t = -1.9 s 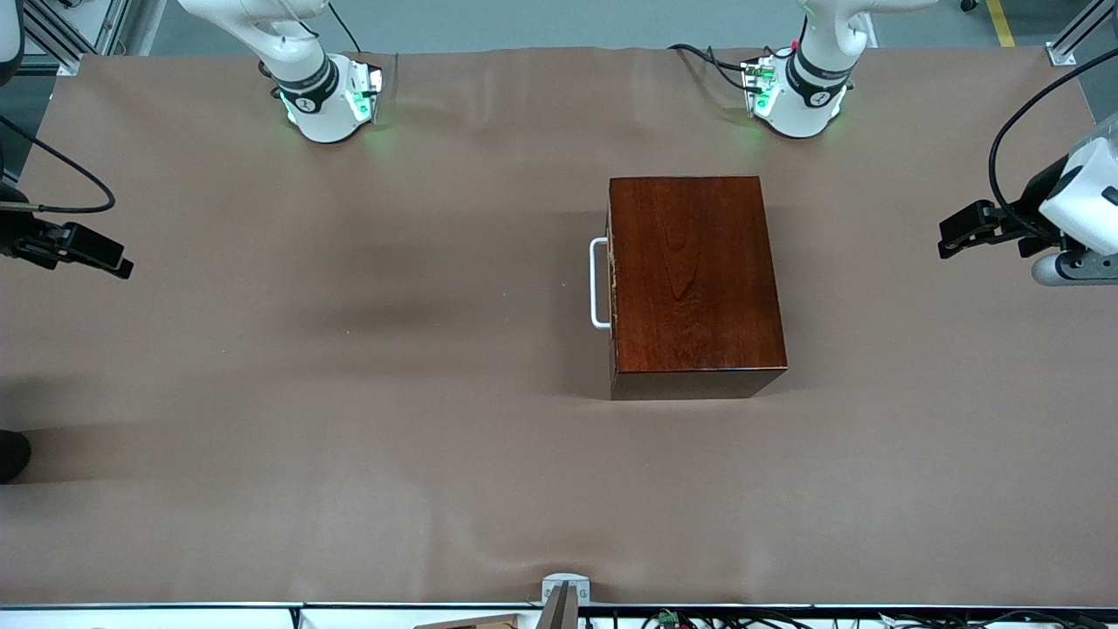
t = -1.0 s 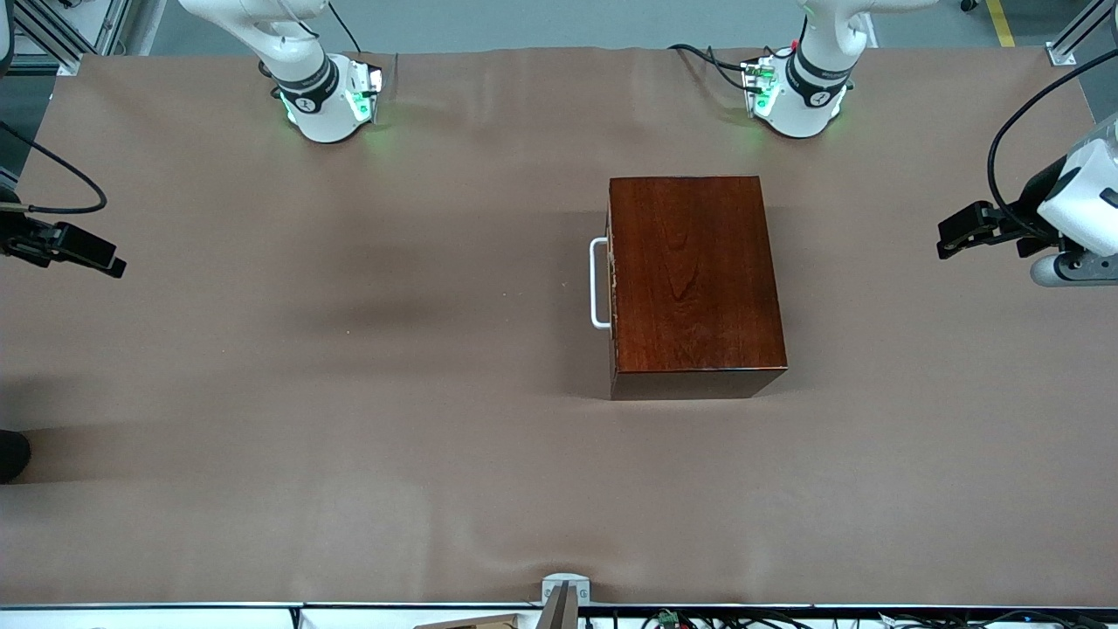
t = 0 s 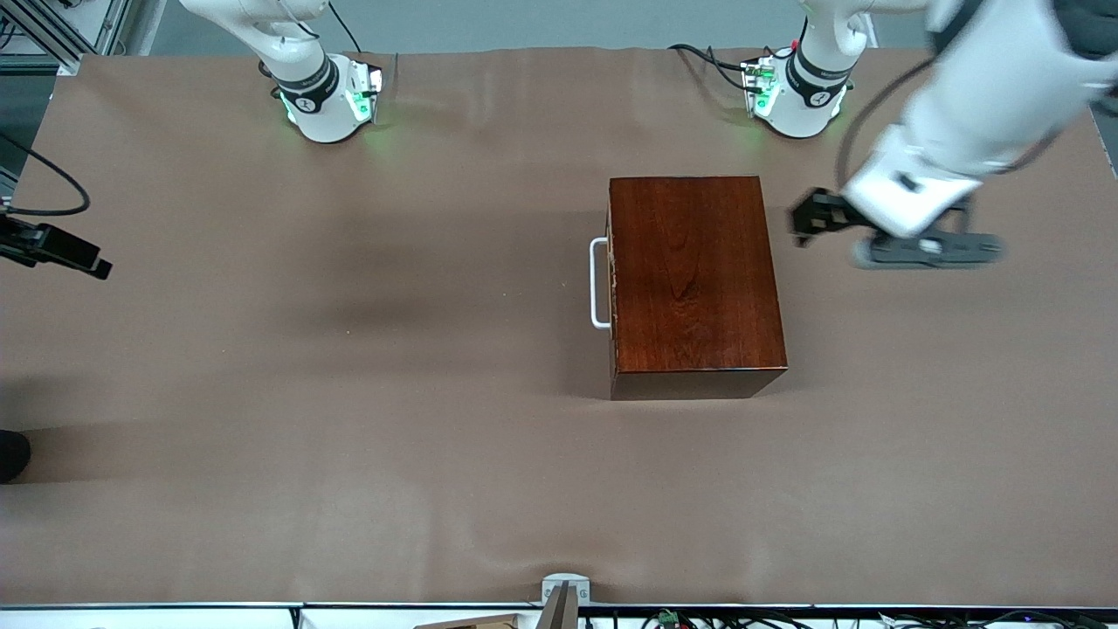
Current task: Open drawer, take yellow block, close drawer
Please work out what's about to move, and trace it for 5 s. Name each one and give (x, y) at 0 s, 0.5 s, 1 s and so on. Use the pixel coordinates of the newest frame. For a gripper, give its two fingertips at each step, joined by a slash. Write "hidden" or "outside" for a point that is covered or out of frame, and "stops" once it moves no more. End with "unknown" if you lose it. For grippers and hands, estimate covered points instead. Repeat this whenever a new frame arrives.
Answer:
wooden drawer with white handle: (681, 287) (681, 287) (681, 287) (681, 287) (681, 287) (681, 287) (681, 287) (681, 287) (671, 287) (650, 287) (631, 287)
robot's left gripper: (797, 241)/(868, 241) (601, 166)/(669, 168) (518, 183)/(576, 185) (534, 230)/(585, 228) (551, 255)/(599, 252) (554, 266)/(601, 262) (553, 273)/(600, 270) (549, 279)/(596, 276) (536, 283)/(583, 279) (513, 281)/(560, 280) (497, 277)/(544, 278)
robot's right gripper: (39, 261)/(105, 272) (48, 262)/(114, 272) (68, 265)/(135, 272) (75, 267)/(142, 273) (75, 267)/(141, 274) (76, 268)/(142, 275) (81, 272)/(147, 279) (83, 273)/(148, 280) (85, 274)/(150, 281) (87, 276)/(151, 283) (98, 281)/(162, 287)

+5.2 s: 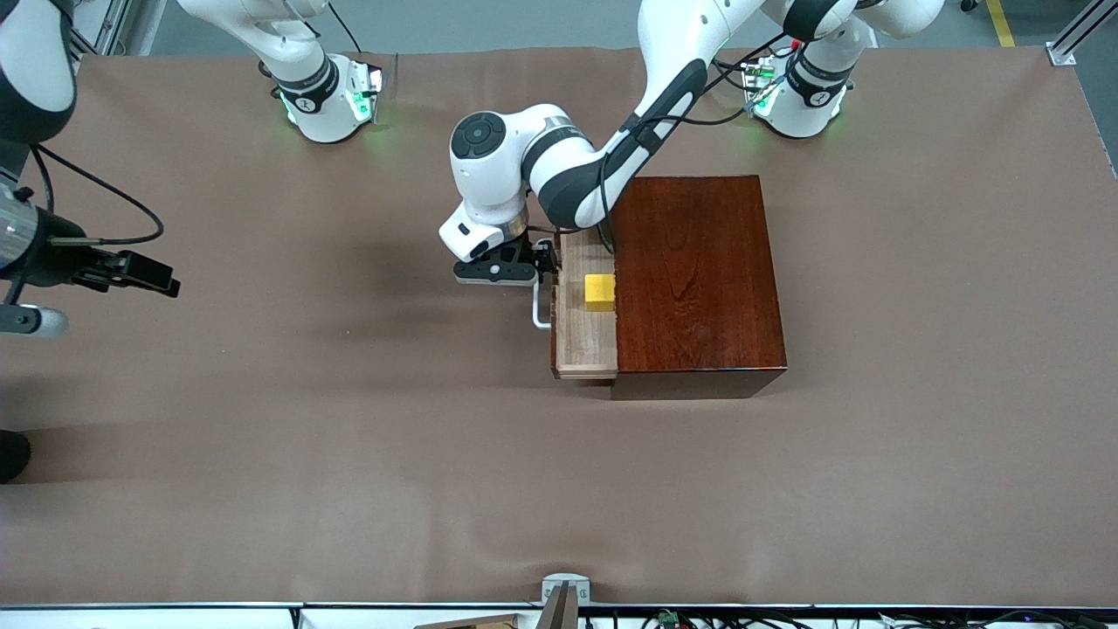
wooden drawer with white handle: (624, 287) (614, 287) (594, 287) (586, 287) stops
yellow block: (599, 292) (590, 292) (569, 292) (562, 292) stops
robot's left gripper: (490, 276)/(538, 278) (481, 276)/(529, 278) (457, 274)/(506, 278) (449, 273)/(498, 278) (438, 272)/(488, 277) (441, 276)/(491, 278) (436, 280)/(488, 281) (459, 273)/(514, 270) (610, 259)/(675, 247) (801, 266)/(870, 257) (908, 267)/(976, 259)
robot's right gripper: (111, 285)/(175, 290) (150, 303)/(210, 302) (178, 321)/(237, 301) (205, 338)/(261, 305) (222, 351)/(270, 308) (228, 354)/(274, 310) (231, 357)/(276, 313) (229, 359)/(273, 313) (352, 349)/(386, 297) (466, 338)/(485, 282) (527, 329)/(530, 276)

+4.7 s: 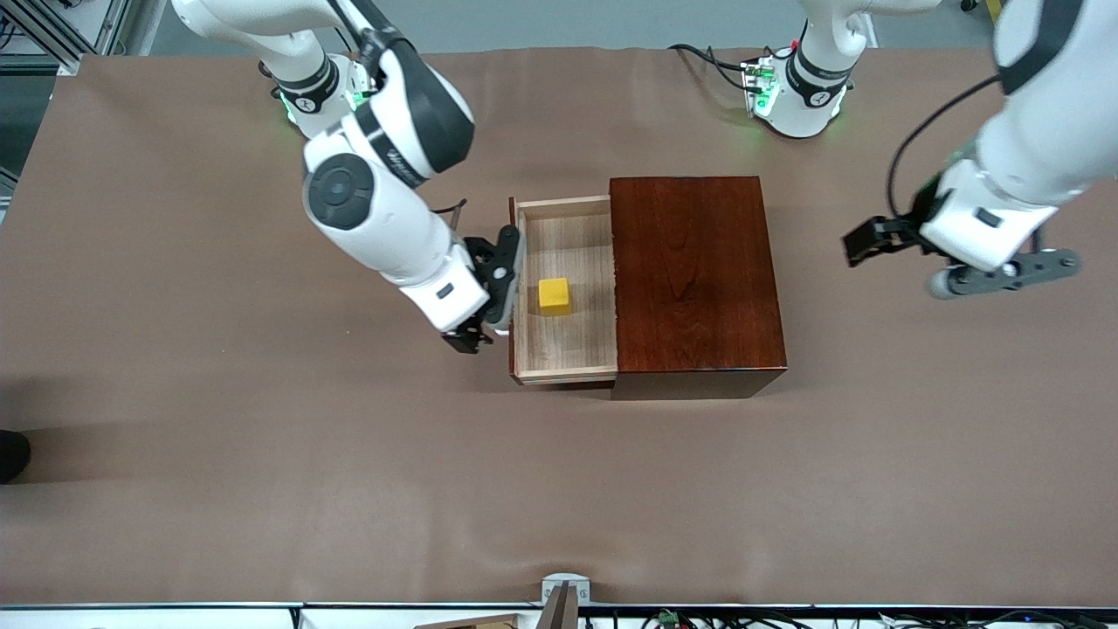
yellow block: (554, 295) (554, 295) (554, 295) (556, 298) (557, 300) (560, 296) (458, 323) (340, 351) (273, 347) (236, 343) (233, 348)
robot's left gripper: (850, 261)/(918, 249) (932, 269)/(1002, 267) (930, 271)/(1001, 270) (932, 276)/(1003, 275) (932, 279)/(1003, 277) (932, 279)/(1003, 277) (885, 271)/(957, 276) (725, 211)/(790, 237) (578, 175)/(622, 216) (489, 195)/(502, 247) (489, 244)/(489, 293)
robot's right gripper: (487, 339)/(499, 282) (544, 322)/(544, 272) (547, 318)/(546, 270) (554, 320)/(552, 274) (556, 313)/(554, 286) (559, 314)/(562, 285) (460, 339)/(476, 310) (328, 361)/(352, 335) (246, 355)/(273, 338) (218, 338)/(246, 333) (219, 348)/(246, 348)

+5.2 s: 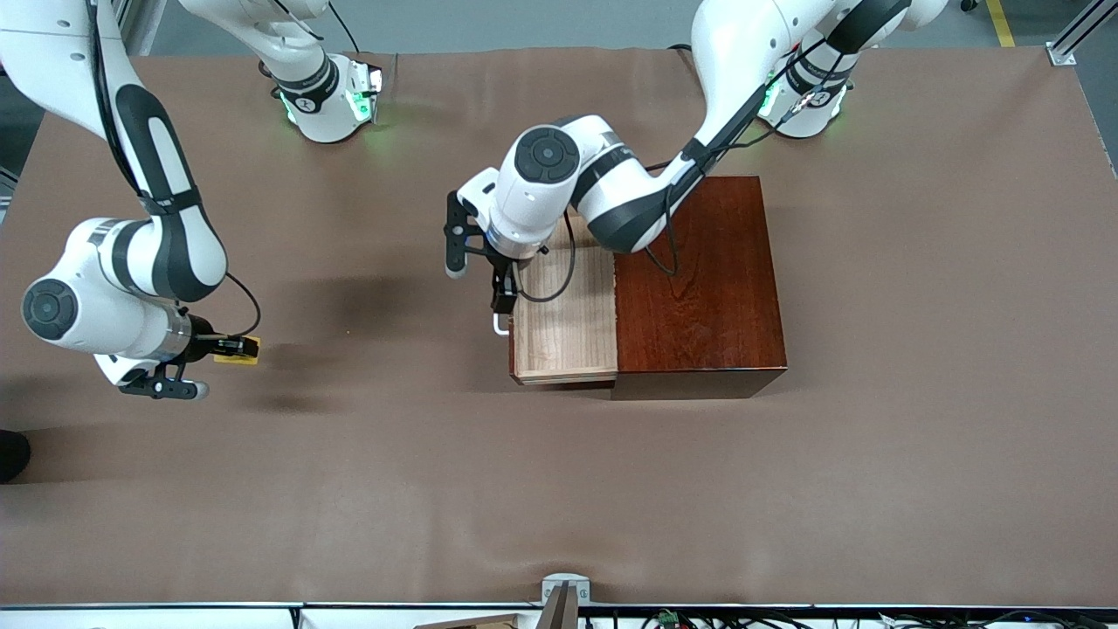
wooden drawer with white handle: (582, 290) (583, 290) (585, 290) (587, 290) (607, 290) (638, 288) (672, 287) (677, 287) stops
yellow block: (238, 351) (246, 359) (254, 366) (262, 374) stops
robot's left gripper: (494, 256)/(495, 304) (489, 268)/(492, 315) (494, 272)/(497, 317) (502, 273)/(504, 318) (525, 270)/(526, 316) (553, 269)/(555, 316) (600, 276)/(604, 323) (605, 276)/(609, 323) (533, 274)/(549, 317) (529, 237)/(580, 263) (724, 278)/(796, 275)
robot's right gripper: (225, 349)/(252, 351) (242, 366)/(268, 370) (249, 374)/(275, 378) (232, 373)/(276, 379) (207, 362)/(255, 366) (162, 332)/(216, 334) (118, 273)/(180, 272) (84, 238)/(150, 239) (63, 237)/(132, 239) stops

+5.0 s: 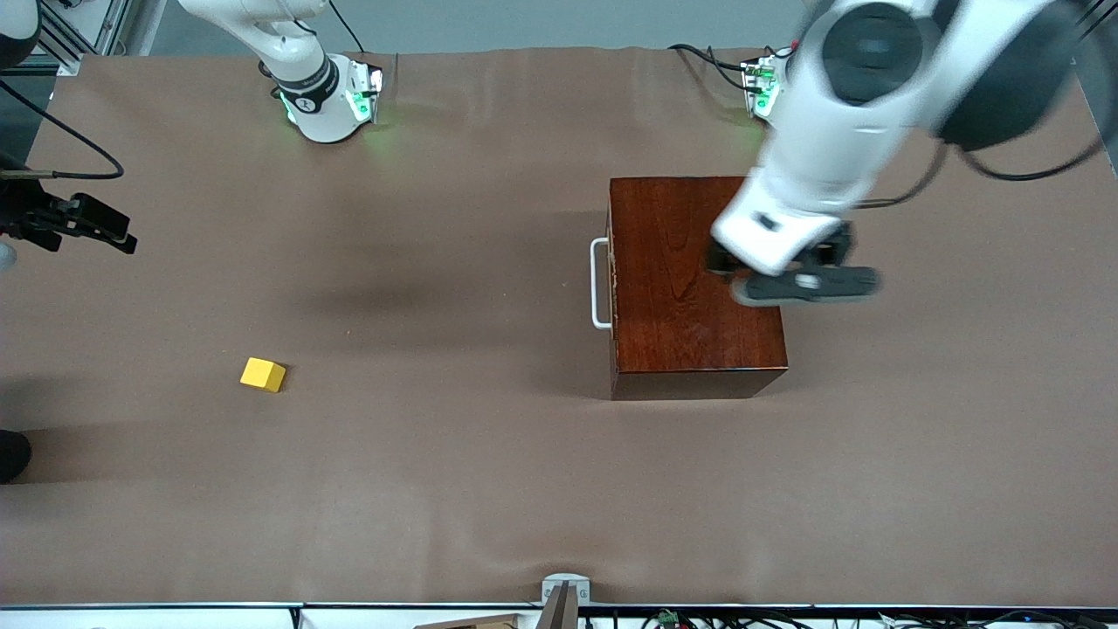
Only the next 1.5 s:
robot's left gripper: (719, 277)/(791, 274) (884, 293)/(955, 290) (952, 240)/(1024, 237) (943, 232)/(1016, 235)

